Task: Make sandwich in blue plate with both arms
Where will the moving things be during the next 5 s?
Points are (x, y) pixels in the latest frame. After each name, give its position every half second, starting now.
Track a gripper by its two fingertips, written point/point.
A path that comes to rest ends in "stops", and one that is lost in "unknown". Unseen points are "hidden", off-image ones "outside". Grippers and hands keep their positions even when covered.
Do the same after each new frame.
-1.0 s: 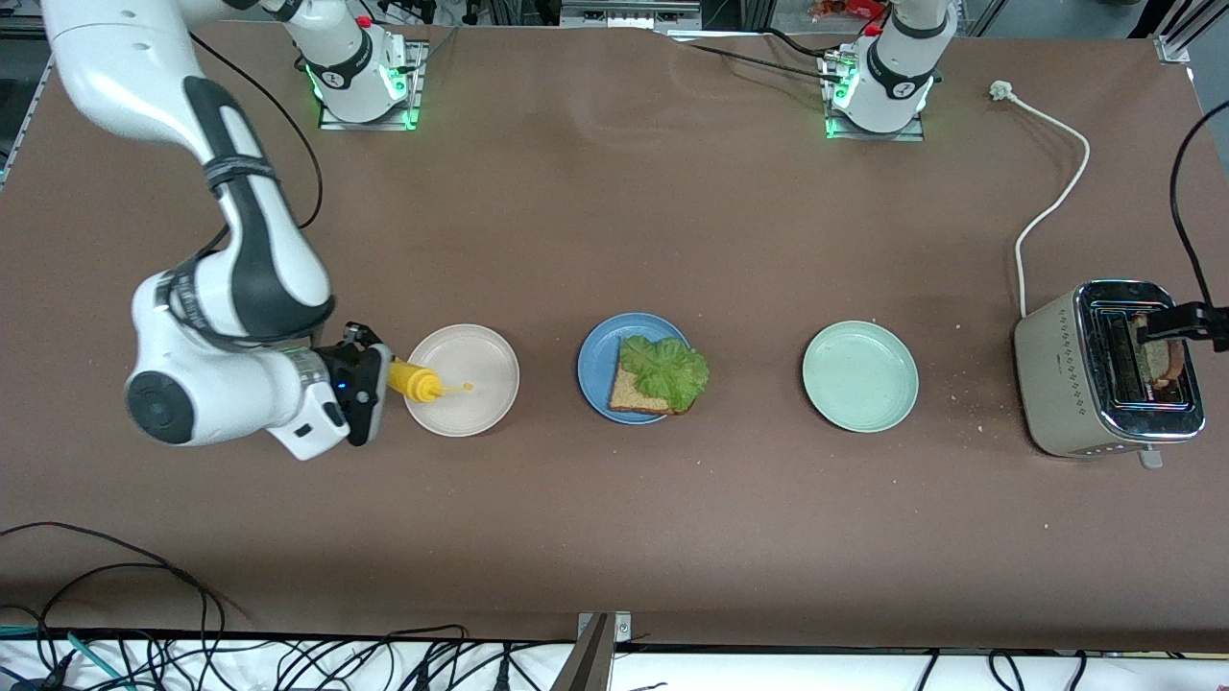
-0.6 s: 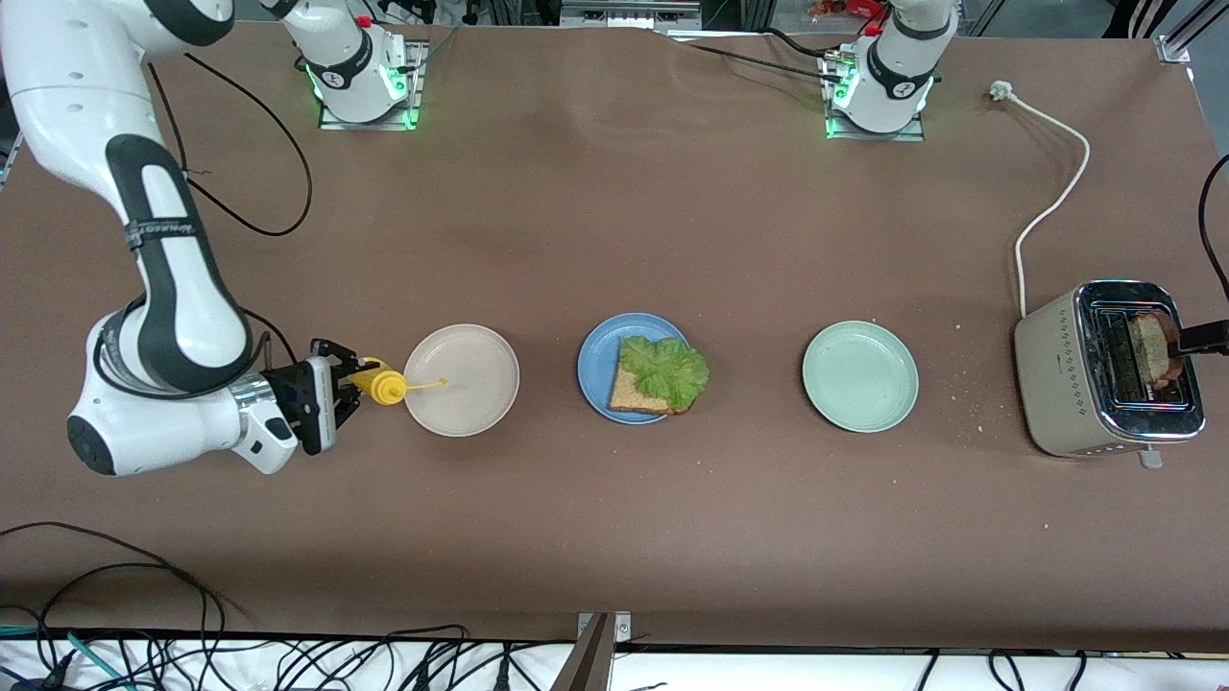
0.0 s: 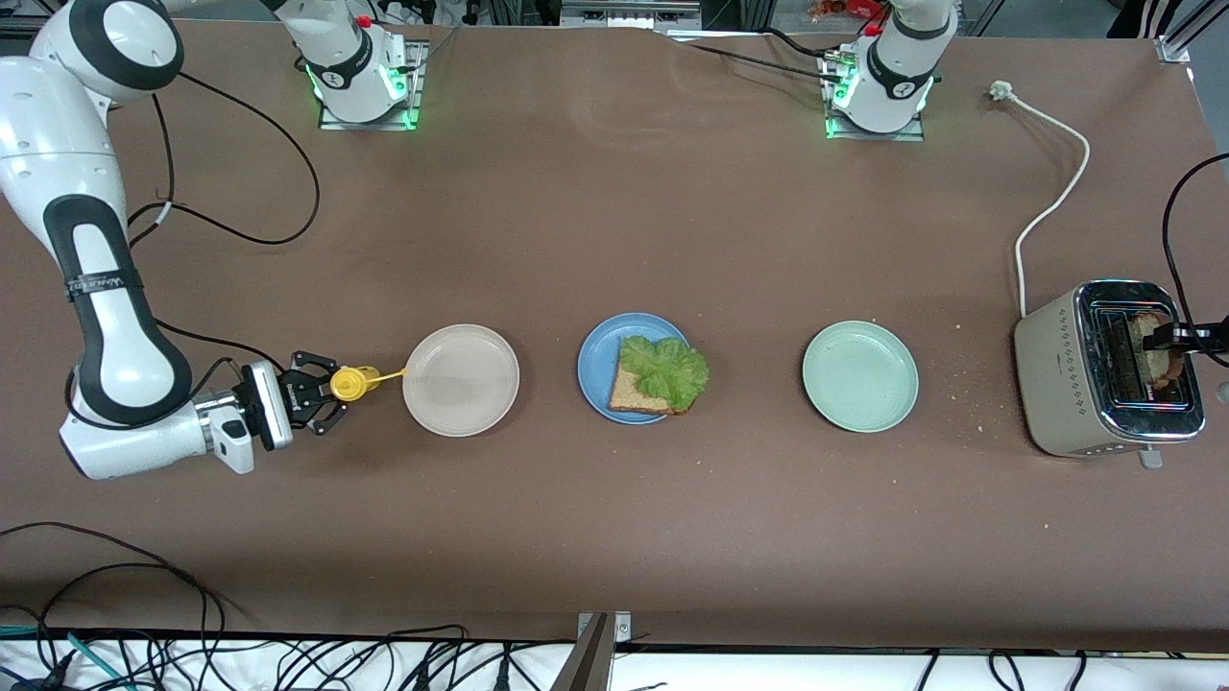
slice of brown bread: (1154, 351) (1166, 350) (1101, 346) (902, 329) (754, 332) (660, 348) (645, 357) stops
robot's left gripper: (1145, 343)/(1170, 346) (1182, 338)/(1191, 340) (1157, 313)/(1164, 315) (924, 305)/(929, 309) (713, 300)/(717, 303) (668, 339)/(670, 341) (669, 354)/(671, 357) (679, 356)/(692, 376) (725, 357)/(758, 385) (813, 355)/(868, 383) (899, 287)/(973, 309)
robot's right gripper: (367, 384)/(364, 372) (374, 387)/(371, 375) (365, 393)/(362, 382) (365, 405)/(357, 375) (345, 420)/(333, 372) (251, 429)/(246, 376) (176, 418)/(187, 358) (143, 386)/(178, 328) (148, 328)/(209, 288) (148, 268)/(220, 248) (79, 246)/(158, 236)

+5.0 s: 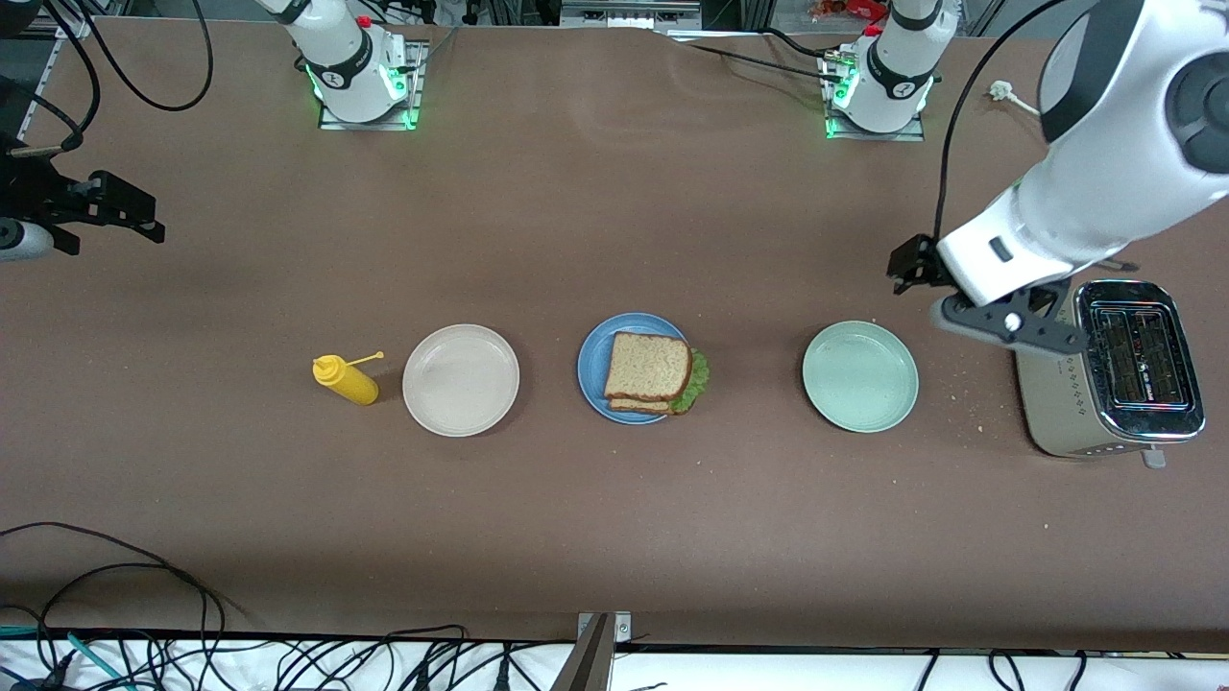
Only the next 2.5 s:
robot's left gripper: (899, 287)/(973, 309) (978, 222)/(1062, 235) stops
robot's right gripper: (79, 246)/(158, 236) (39, 232)/(127, 223) (10, 225)/(104, 219) (11, 225)/(106, 218) (18, 226)/(112, 218) (24, 227)/(118, 218)

